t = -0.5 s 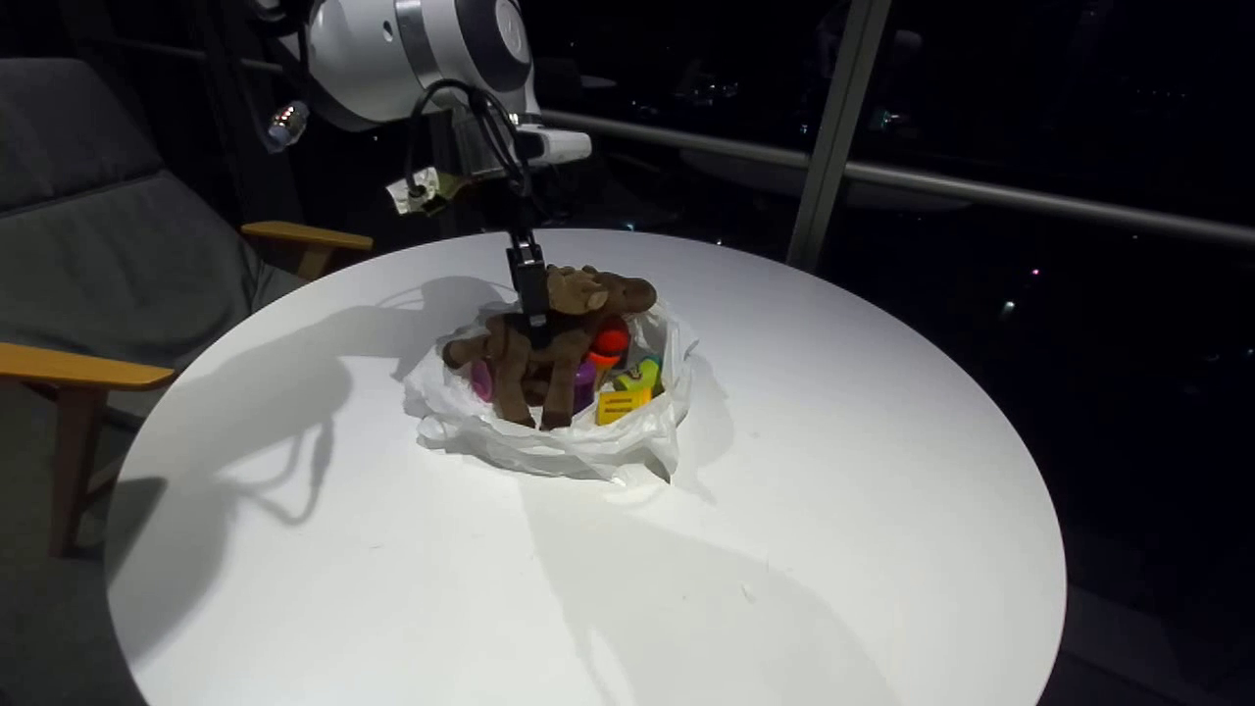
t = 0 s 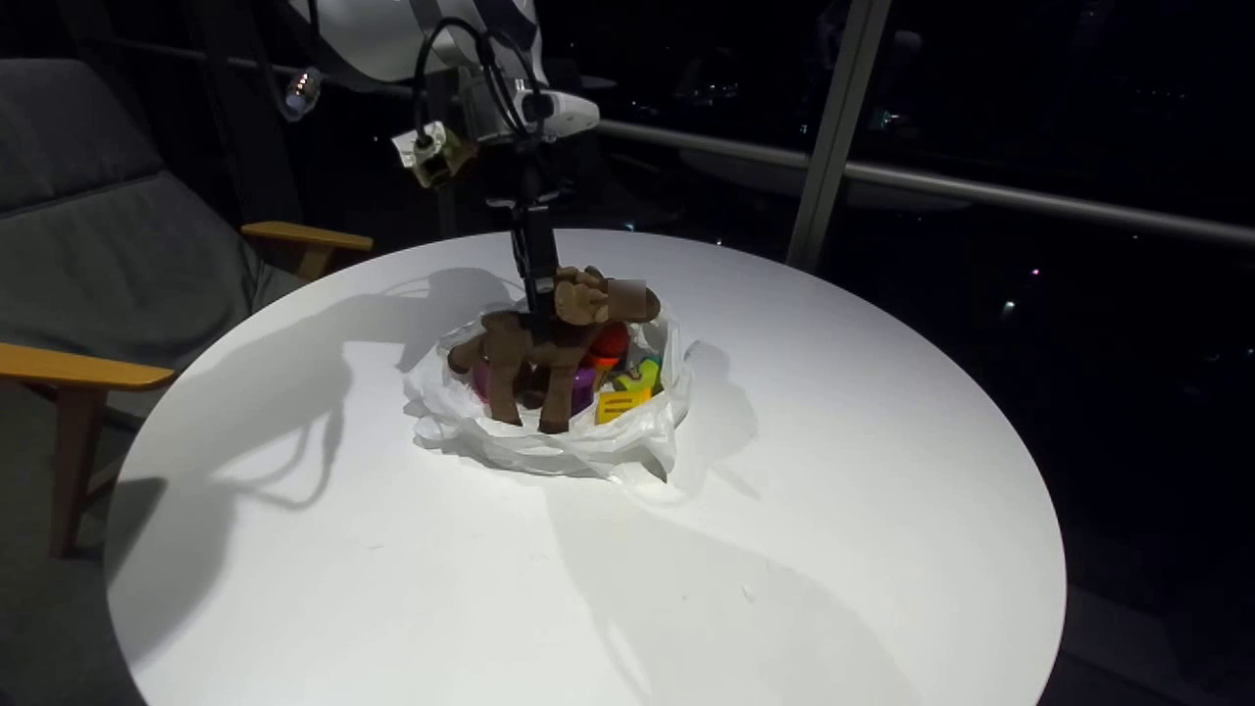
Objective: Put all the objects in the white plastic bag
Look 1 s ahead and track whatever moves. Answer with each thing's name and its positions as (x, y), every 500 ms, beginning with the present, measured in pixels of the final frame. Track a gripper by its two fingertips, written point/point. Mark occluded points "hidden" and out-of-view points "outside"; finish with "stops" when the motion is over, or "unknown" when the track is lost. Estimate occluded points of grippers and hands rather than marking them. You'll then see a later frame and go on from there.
gripper: (552, 315)/(542, 310) (583, 185)/(539, 210) (575, 61)/(484, 106)

